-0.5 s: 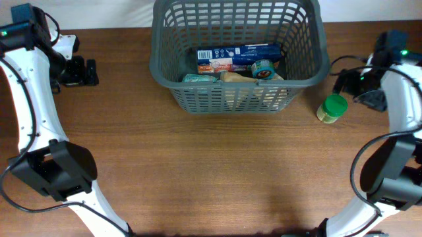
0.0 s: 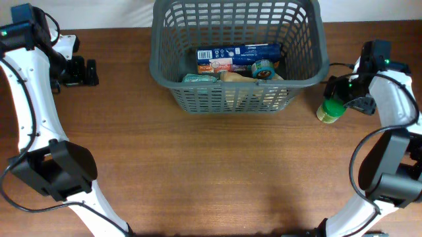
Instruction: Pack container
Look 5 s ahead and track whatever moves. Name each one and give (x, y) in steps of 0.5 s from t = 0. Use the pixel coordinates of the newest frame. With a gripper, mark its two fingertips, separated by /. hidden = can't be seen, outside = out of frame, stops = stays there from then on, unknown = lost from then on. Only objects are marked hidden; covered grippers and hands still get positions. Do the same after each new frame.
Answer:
green-lidded jar: (332, 109) (333, 110) (334, 111) (338, 111) (354, 77) (373, 28) hidden (253, 74) stops
robot's right gripper: (326, 97)/(355, 108) (322, 104)/(346, 114) (326, 107)/(342, 114) (329, 109)/(342, 114) (354, 70)/(369, 77) (319, 6)/(340, 9) (247, 59)/(262, 56) (245, 53)/(278, 46) (417, 5)/outside outside outside

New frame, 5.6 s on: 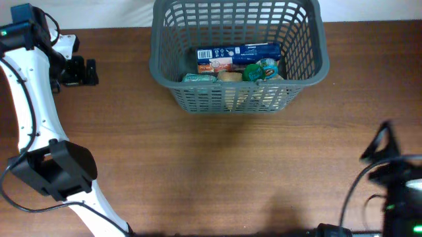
robot's left gripper: (64, 85)/(98, 82) (64, 85)/(98, 82) (64, 85)/(98, 82) (64, 85)/(98, 82) (64, 84)/(98, 81) (51, 41)/(98, 45) (93, 123)/(138, 126) (105, 138)/(145, 141) (114, 144)/(150, 149) stops
robot's right gripper: (387, 122)/outside (329, 148)/(357, 163) (314, 153)/(342, 164) stops

